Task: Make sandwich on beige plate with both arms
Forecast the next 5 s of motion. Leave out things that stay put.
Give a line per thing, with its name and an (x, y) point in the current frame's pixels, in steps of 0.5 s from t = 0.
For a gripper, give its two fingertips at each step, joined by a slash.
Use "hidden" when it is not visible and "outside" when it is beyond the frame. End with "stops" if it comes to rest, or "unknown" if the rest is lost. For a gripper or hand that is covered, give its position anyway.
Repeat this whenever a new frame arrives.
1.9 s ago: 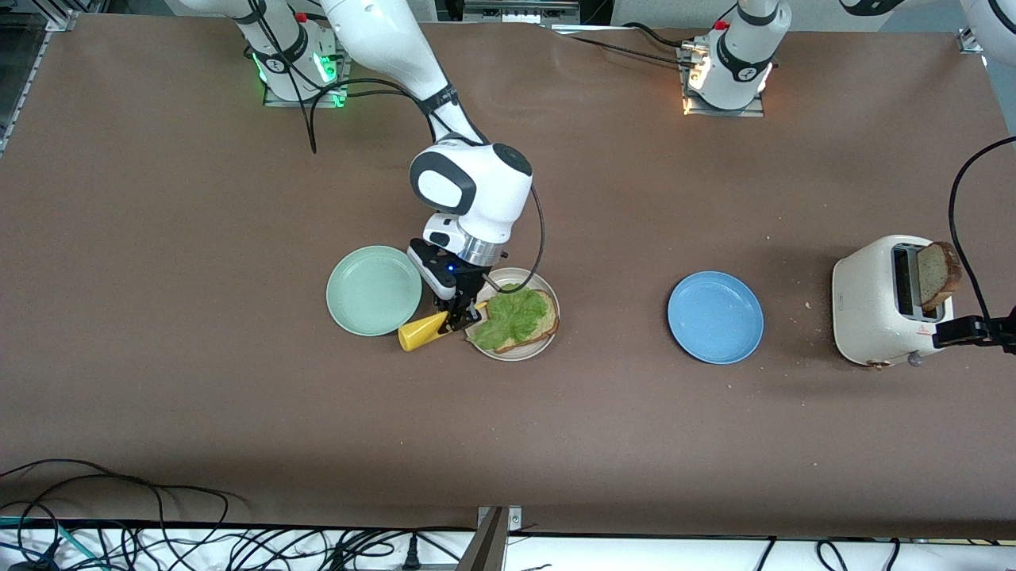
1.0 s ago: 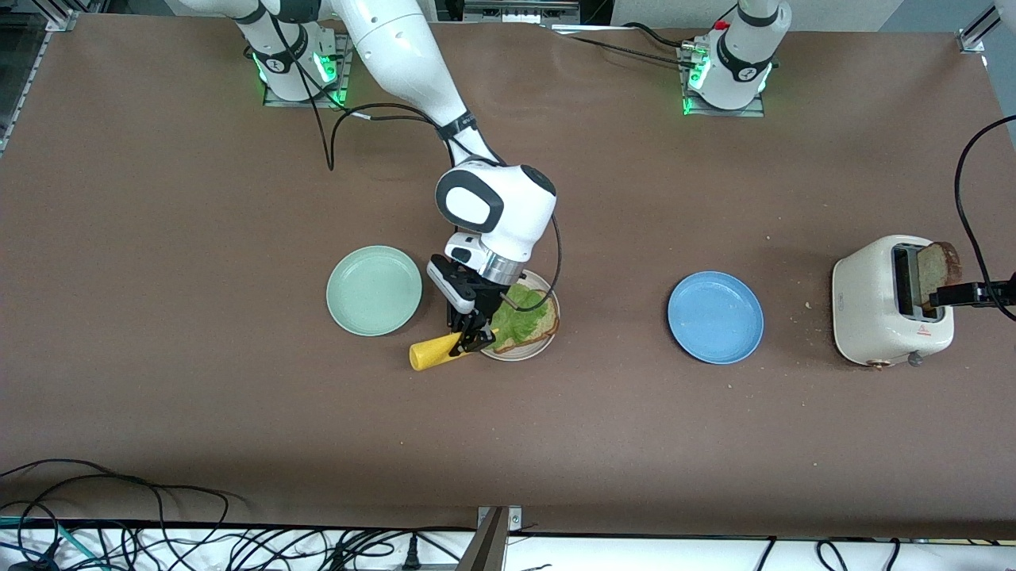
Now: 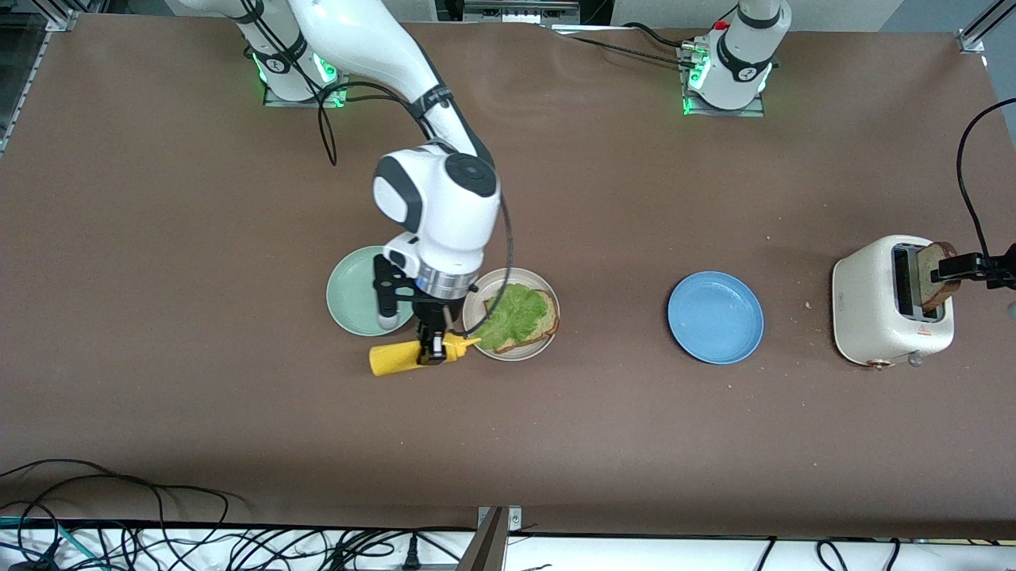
yellow mustard bottle: (413, 355) (356, 343) (308, 327) (272, 307) (236, 286) (205, 259) (220, 255) (243, 261) (264, 266) stops
plain bread slice: (933, 276) (933, 276) (936, 277) (942, 278) (947, 280) (963, 285) (958, 293) (861, 296) (729, 298) (647, 293) (568, 287)
robot's left gripper: (934, 277)/(987, 283) (923, 274)/(972, 281) (937, 275)/(958, 279) (944, 275)/(950, 277) (962, 282)/(967, 283) (996, 288)/(1002, 289) (996, 285)/(1002, 287) (891, 294)/(895, 295) (751, 297)/(754, 297) (614, 279)/(617, 280) (563, 284)/(564, 284)
robot's right gripper: (422, 360)/(423, 365) (369, 350)/(369, 354) (314, 338)/(313, 342) (269, 323)/(267, 328) (247, 295)/(246, 300) (213, 258)/(212, 263) (231, 252)/(230, 257) (260, 260)/(259, 265) (273, 264)/(273, 270) (277, 265)/(276, 275) (279, 263)/(277, 281)

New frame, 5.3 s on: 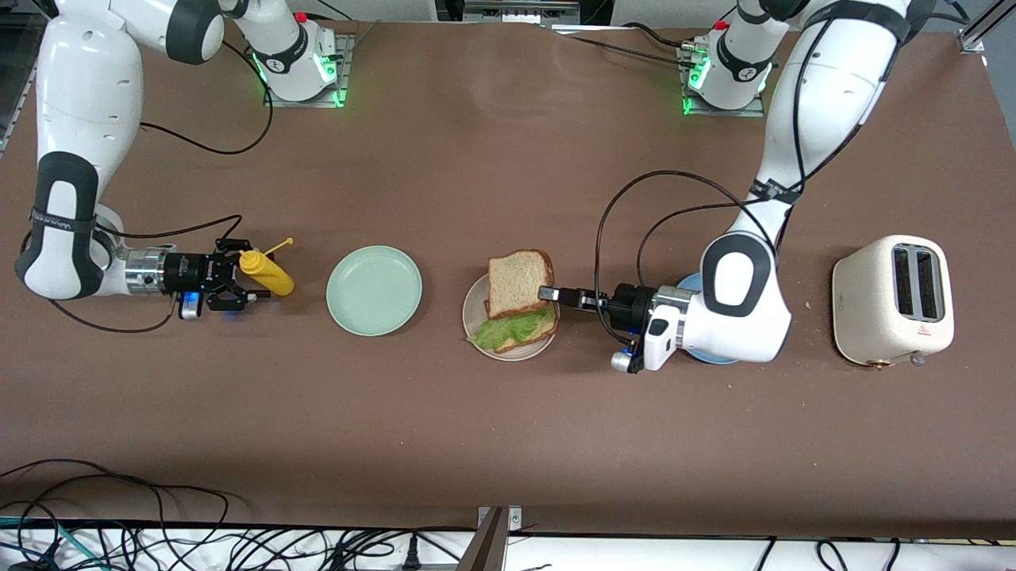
plain bread slice: (519, 284) (510, 295) (511, 303) (507, 305) (504, 317) stops
robot's left gripper: (539, 291)/(541, 291) (528, 301)/(530, 302) (529, 310)/(530, 310) (524, 310)/(526, 310) (522, 327)/(532, 331) (527, 329)/(546, 337) (553, 338)/(571, 343) (607, 353)/(629, 356) (704, 369)/(736, 371) (763, 356)/(807, 362) (802, 357)/(850, 361)
robot's right gripper: (274, 258)/(271, 291) (238, 251)/(238, 290) (189, 245)/(200, 281) (138, 241)/(162, 273) (102, 226)/(149, 249) (69, 225)/(123, 246) (36, 218)/(97, 239) (47, 218)/(111, 237) (51, 215)/(117, 232) (52, 215)/(121, 230) (64, 190)/(130, 205)

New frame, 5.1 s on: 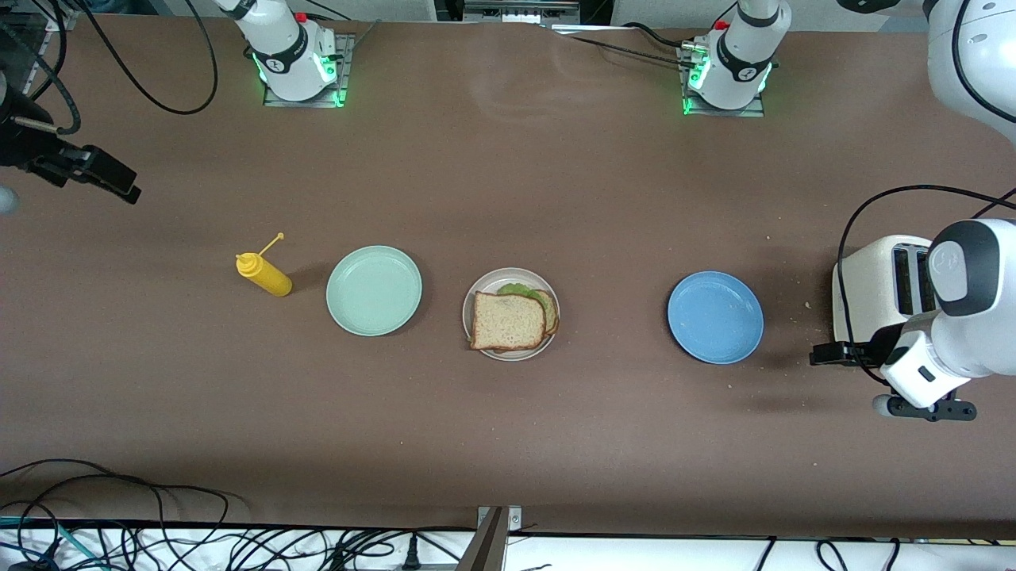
robot's left gripper: (812, 359)/(861, 362) (824, 351)/(876, 356) (842, 312)/(898, 318) (835, 255)/(900, 266) (860, 219)/(929, 239) (893, 204)/(959, 232) (884, 202)/(950, 230) (866, 187)/(934, 206) (856, 183)/(923, 198) (863, 183)/(930, 199) (865, 183)/(932, 199)
robot's right gripper: (68, 182)/(133, 198) (78, 160)/(141, 178) (83, 162)/(145, 179) (85, 170)/(149, 184) (87, 175)/(150, 188) (85, 178)/(147, 192) (80, 180)/(142, 194) stops

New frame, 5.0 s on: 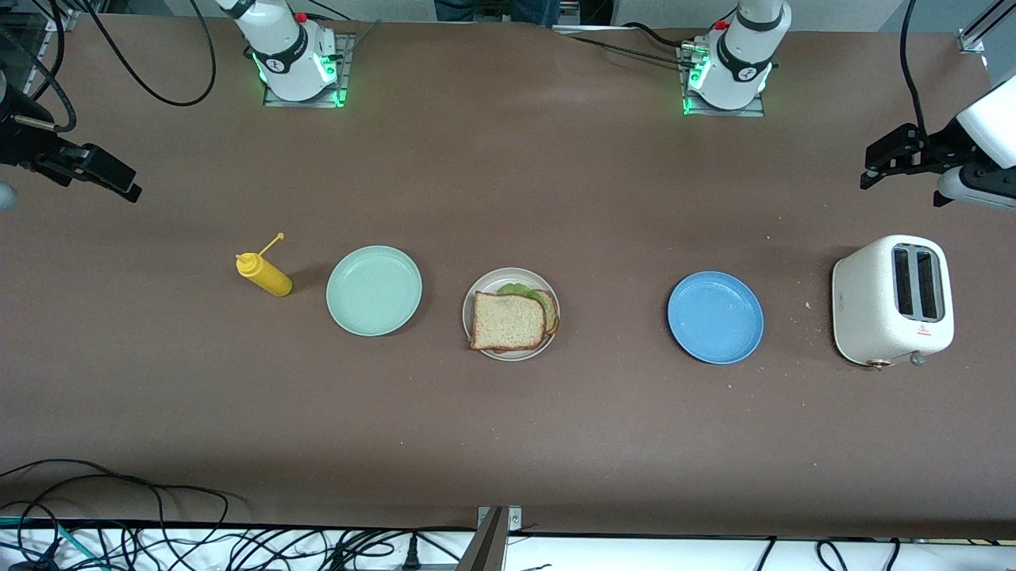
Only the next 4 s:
robot's left gripper: (865, 183)/(932, 199) (865, 183)/(932, 199) (865, 184)/(932, 200) (865, 184)/(932, 200) (861, 192)/(926, 208) (859, 197)/(923, 213) (865, 204)/(929, 218) stops

